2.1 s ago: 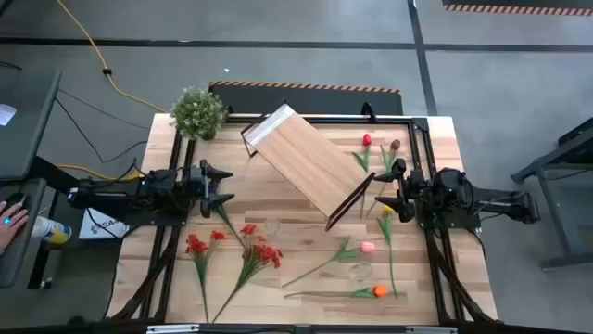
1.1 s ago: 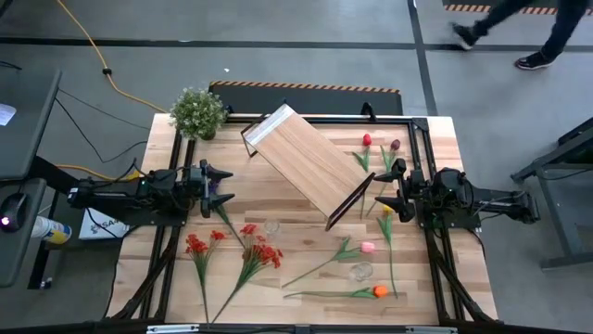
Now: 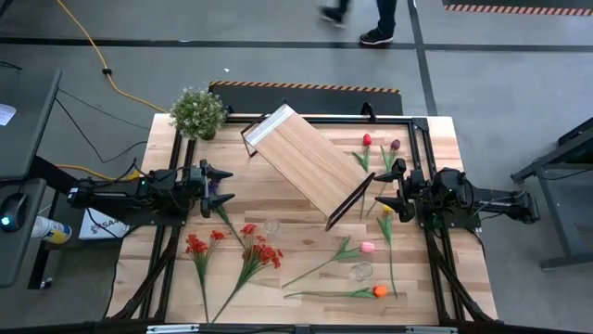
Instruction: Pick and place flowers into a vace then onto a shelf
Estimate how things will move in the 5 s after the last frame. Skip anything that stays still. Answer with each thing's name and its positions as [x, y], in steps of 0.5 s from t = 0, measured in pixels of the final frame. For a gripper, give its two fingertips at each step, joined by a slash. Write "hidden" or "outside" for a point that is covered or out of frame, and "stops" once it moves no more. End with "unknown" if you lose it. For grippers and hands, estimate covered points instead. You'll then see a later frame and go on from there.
robot's left gripper: [232, 175]/[234, 196] [232, 171]/[232, 193] [220, 170]/[211, 194] [202, 153]/[189, 179] [196, 147]/[182, 173] [194, 145]/[180, 172] [195, 133]/[185, 155] [198, 132]/[194, 149] [199, 134]/[201, 147] [200, 138]/[208, 151] [195, 145]/[207, 155]
robot's right gripper: [374, 197]/[372, 179] [380, 193]/[377, 174] [427, 178]/[421, 155] [458, 170]/[451, 144] [467, 156]/[464, 132] [467, 157]/[464, 132] [460, 153]/[458, 129] [453, 134]/[454, 113] [435, 116]/[441, 96] [418, 117]/[424, 99] [409, 126]/[416, 110]

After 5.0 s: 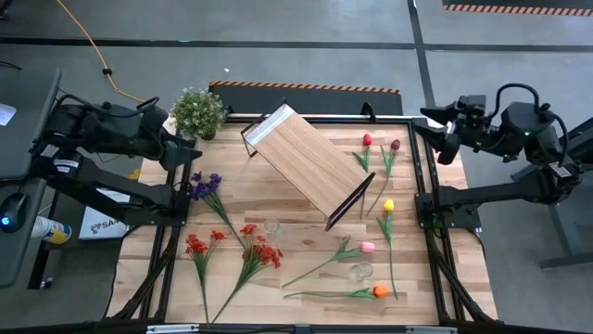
robot's left gripper: [195, 145]/[207, 155] [198, 162]/[214, 169] [209, 172]/[230, 172] [206, 195]/[232, 194] [199, 215]/[225, 208] [203, 220]/[227, 210] [207, 221]/[229, 209] [210, 219]/[229, 206] [213, 222]/[231, 208] stops
robot's right gripper: [409, 126]/[416, 110] [408, 130]/[415, 116] [407, 133]/[415, 117] [407, 139]/[415, 122] [407, 139]/[415, 122] [406, 144]/[413, 126] stops

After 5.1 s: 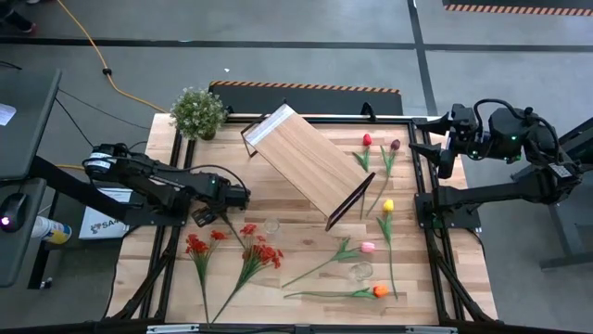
purple flower sprig: [214, 202] [214, 202] [215, 200] [215, 199] [215, 197] [215, 191] [218, 178] [222, 161] [229, 156] [237, 157] [245, 161]
robot's left gripper: [216, 218]/[231, 208] [218, 215]/[227, 210] [220, 212]/[223, 211] [221, 211]/[223, 210] [220, 208]/[222, 207] [221, 204]/[224, 202] [222, 193]/[224, 192] [229, 177]/[231, 175] [237, 173]/[241, 172] [246, 175]/[250, 176] [256, 178]/[259, 180]

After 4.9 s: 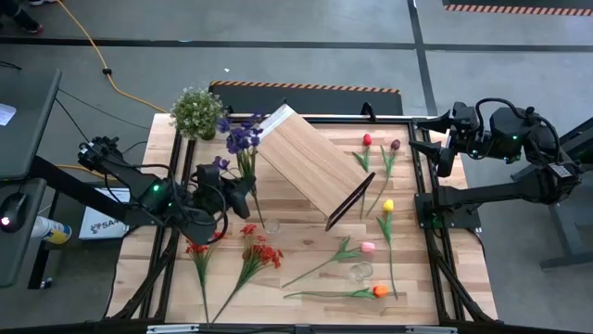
purple flower sprig: [244, 161] [252, 161] [259, 168] [263, 171] [267, 175] [269, 175] [273, 180] [277, 186] [279, 187] stops
robot's left gripper: [255, 178]/[257, 179] [261, 183]/[263, 185] [266, 188]/[268, 190] [271, 190]/[273, 192] [274, 189]/[276, 191] [275, 191]/[278, 193] [278, 193]/[281, 196] [279, 197]/[282, 199] [279, 198]/[283, 201] [279, 200]/[283, 203] [280, 203]/[284, 206]

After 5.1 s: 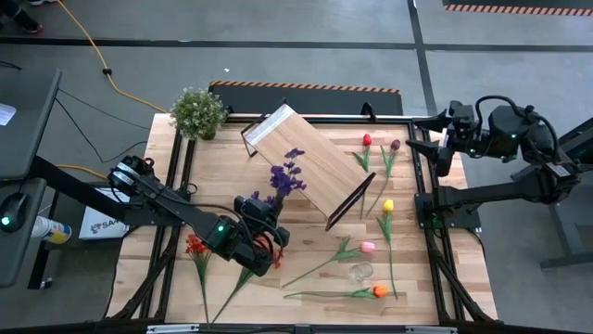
purple flower sprig: [281, 190] [281, 191] [281, 192] [282, 192] [282, 192] [282, 193] [282, 194] [282, 195] [282, 197] [283, 205] [281, 212]
robot's left gripper: [280, 203]/[284, 206] [280, 204]/[284, 207] [280, 205]/[285, 209] [279, 205]/[284, 208] [279, 205]/[284, 208] [280, 206]/[284, 209] [279, 206]/[284, 210] [276, 205]/[287, 214] [276, 207]/[288, 217] [276, 214]/[287, 225] [274, 219]/[284, 231]

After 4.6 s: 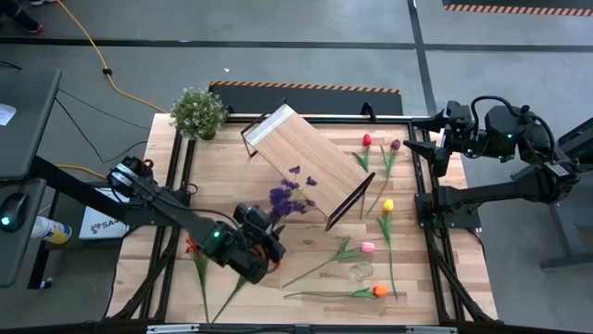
purple flower sprig: [283, 207] [281, 214] [273, 206] [271, 206] [269, 209] [272, 210] stops
robot's left gripper: [275, 216]/[286, 227] [273, 219]/[284, 231] [268, 217]/[279, 229] [266, 224]/[277, 236] [265, 230]/[275, 242] [263, 235]/[273, 247] [260, 240]/[271, 251] [254, 252]/[265, 262] [244, 275]/[255, 283] [243, 277]/[254, 286] [238, 282]/[248, 292]

